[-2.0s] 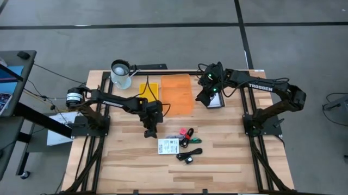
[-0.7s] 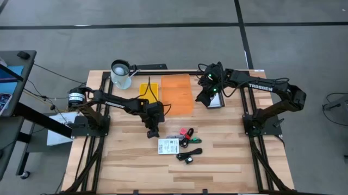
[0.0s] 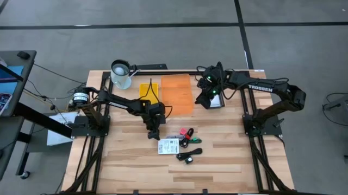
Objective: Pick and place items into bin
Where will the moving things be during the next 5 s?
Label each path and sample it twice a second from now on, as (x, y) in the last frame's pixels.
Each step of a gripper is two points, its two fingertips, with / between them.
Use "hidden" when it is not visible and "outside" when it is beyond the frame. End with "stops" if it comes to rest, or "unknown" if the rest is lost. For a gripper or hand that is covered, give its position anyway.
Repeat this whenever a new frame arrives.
robot's left gripper: (159, 135)/(159, 140) (159, 135)/(159, 140) (159, 135)/(160, 140) (159, 135)/(160, 140) (159, 136)/(160, 140) (159, 135)/(160, 140) (160, 138)/(161, 143) (162, 140)/(162, 144) (162, 141)/(162, 145) stops

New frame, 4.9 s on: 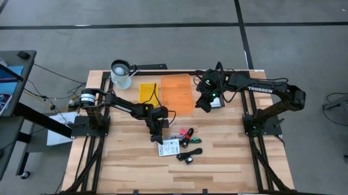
white printed label: (169, 147) (167, 149) (166, 151) (170, 137) (173, 114) (173, 89) (172, 80) stops
robot's left gripper: (162, 143)/(162, 144) (161, 145)/(161, 146) (160, 146)/(160, 146) (162, 136)/(162, 137) (164, 113)/(164, 114) (165, 89)/(165, 90) (165, 84)/(165, 85) stops
robot's right gripper: (195, 107)/(196, 104) (195, 107)/(196, 104) (195, 107)/(196, 104) (193, 111)/(194, 109) (181, 97)/(181, 95) (185, 85)/(186, 81) (185, 79)/(186, 73) (179, 76)/(181, 71) (179, 72)/(180, 67) (178, 74)/(179, 71) (178, 74)/(179, 73)

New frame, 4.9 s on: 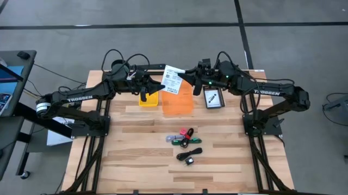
white printed label: (172, 80) (172, 82) (173, 83) (193, 80) (213, 77) (216, 88) (216, 92) (214, 94) stops
robot's left gripper: (165, 85)/(165, 86) (166, 87)/(166, 89) (166, 91)/(165, 95) (166, 94)/(165, 98) (167, 95)/(166, 99) (167, 95)/(166, 99) (167, 97)/(167, 101) stops
robot's right gripper: (178, 73)/(179, 73) (178, 74)/(179, 73) (179, 72)/(180, 72) (197, 64)/(198, 63) (215, 71)/(215, 70) (217, 80)/(217, 80) (216, 85)/(216, 85) (214, 87)/(215, 87) stops

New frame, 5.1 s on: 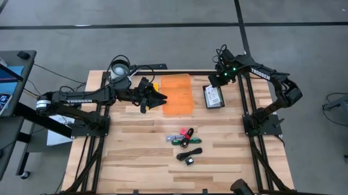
robot's left gripper: (167, 98)/(167, 102) (167, 98)/(167, 102) (167, 98)/(167, 102) (160, 86)/(161, 90) (139, 82)/(141, 86) (139, 91)/(141, 96) stops
robot's right gripper: (213, 87)/(214, 87) (212, 87)/(214, 87) (212, 87)/(214, 87) (210, 82)/(212, 81) (210, 79)/(212, 77) (200, 102)/(200, 100) (192, 125)/(192, 121) (195, 130)/(195, 126) (200, 126)/(200, 122) (194, 128)/(195, 125) (192, 130)/(192, 127)

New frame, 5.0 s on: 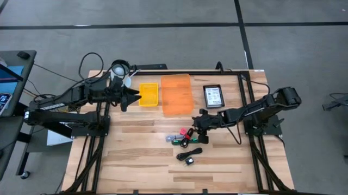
black cable with red tie: (187, 138) (187, 138) (187, 138) (187, 139) (186, 135) (182, 116) (178, 96) (177, 96) (178, 101) (180, 103) (181, 103)
robot's right gripper: (192, 130)/(192, 127) (192, 133)/(192, 129) (191, 133)/(191, 127) (191, 135)/(191, 130) (194, 131)/(194, 131) (193, 123)/(193, 123) (186, 93)/(186, 92) (185, 97)/(186, 95) (185, 97)/(185, 96) (183, 100)/(185, 95) (191, 116)/(190, 108)

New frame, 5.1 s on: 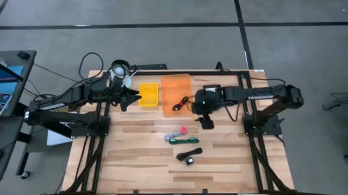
black bundled cable: (189, 154) (189, 154) (189, 154) (189, 154) (189, 153) (189, 153) (189, 152) (183, 138) (177, 101) (181, 80) (176, 82)
robot's right gripper: (195, 121)/(193, 113) (199, 135)/(198, 130) (200, 144)/(198, 139) (199, 154)/(197, 149) (198, 153)/(196, 149) (198, 153)/(197, 149) (198, 152)/(198, 150) (194, 140)/(193, 139) (186, 102)/(186, 101) (189, 83)/(189, 81) (184, 83)/(184, 81)

